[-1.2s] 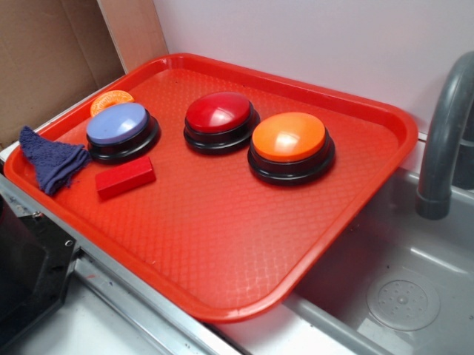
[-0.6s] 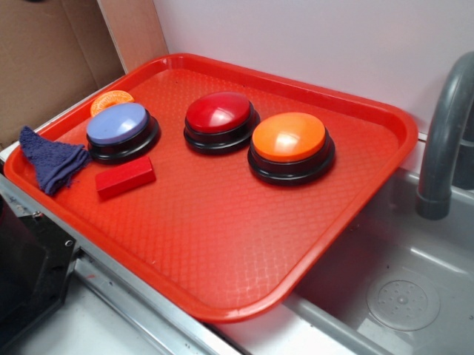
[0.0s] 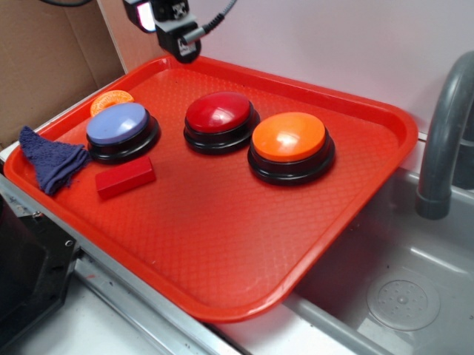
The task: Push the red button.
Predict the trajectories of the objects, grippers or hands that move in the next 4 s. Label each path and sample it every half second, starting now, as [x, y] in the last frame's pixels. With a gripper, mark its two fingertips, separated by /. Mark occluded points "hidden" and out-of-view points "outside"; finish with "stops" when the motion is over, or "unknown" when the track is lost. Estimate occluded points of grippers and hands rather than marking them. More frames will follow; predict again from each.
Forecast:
robot's right gripper: [152, 40]/[183, 63] [168, 69]/[194, 92] [195, 100]/[220, 126] [199, 101]/[223, 127] [200, 91]/[224, 115] [187, 60]/[216, 81] [180, 54]/[211, 72] [170, 44]/[203, 61] [163, 38]/[197, 54]

